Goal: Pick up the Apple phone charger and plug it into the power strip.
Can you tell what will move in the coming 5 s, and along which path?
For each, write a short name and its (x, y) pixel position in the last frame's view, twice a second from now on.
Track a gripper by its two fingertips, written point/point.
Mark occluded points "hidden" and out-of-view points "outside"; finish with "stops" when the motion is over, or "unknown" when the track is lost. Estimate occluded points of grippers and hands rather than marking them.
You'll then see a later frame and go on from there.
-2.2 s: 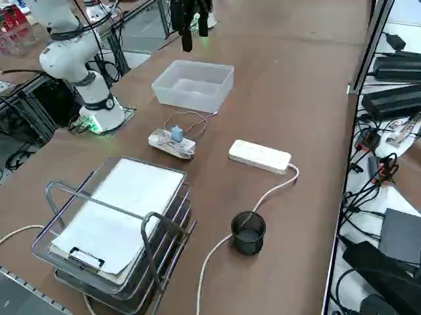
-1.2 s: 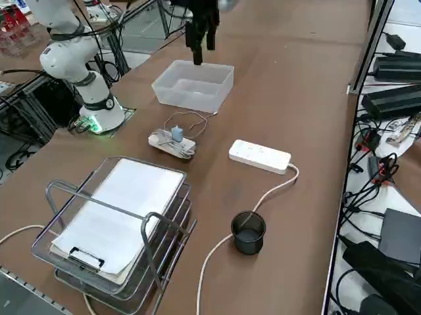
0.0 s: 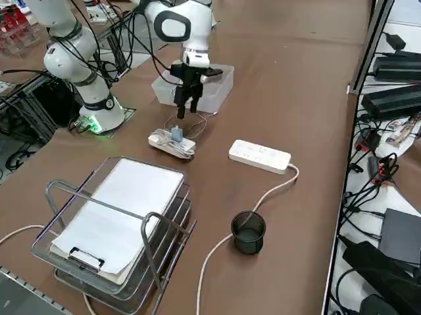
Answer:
light blue phone charger: (177, 134) (177, 134) (177, 134) (177, 134) (177, 134) (177, 134) (177, 134) (177, 132) (178, 129) (195, 114) (213, 109)
gripper: (181, 118)/(193, 113) (176, 127)/(189, 121) (173, 131)/(185, 125) (172, 133)/(183, 128) (171, 137)/(182, 132) (173, 137)/(181, 133) (175, 137)/(180, 134) (175, 136)/(180, 133) (176, 132)/(181, 130) (189, 120)/(194, 117) (212, 107)/(217, 103)

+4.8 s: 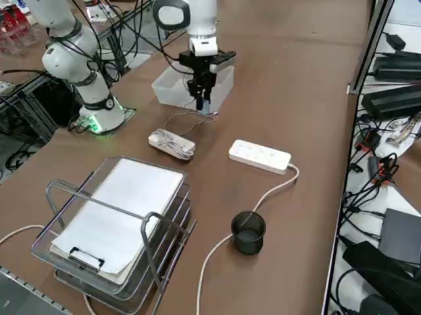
light blue phone charger: (204, 106) (222, 111) (236, 117) (237, 125) (240, 130) (241, 135) (240, 137) stops
gripper: (201, 110)/(206, 106) (223, 111)/(228, 107) (234, 120)/(239, 116) (235, 128)/(240, 124) (237, 133)/(243, 129) (238, 137)/(243, 133) (238, 139)/(243, 134) stops

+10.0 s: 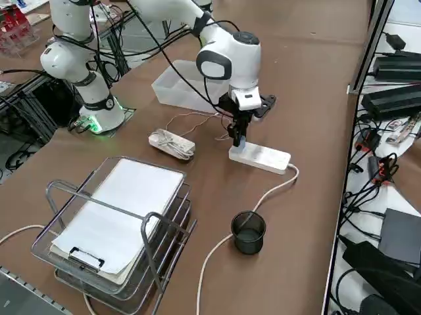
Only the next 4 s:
gripper: (237, 145)/(242, 139) (237, 145)/(242, 139) (236, 146)/(242, 138) (235, 144)/(246, 131) (237, 131)/(249, 117) (230, 94)/(242, 80) (217, 65)/(229, 51) (205, 56)/(218, 42) (198, 49)/(210, 33)

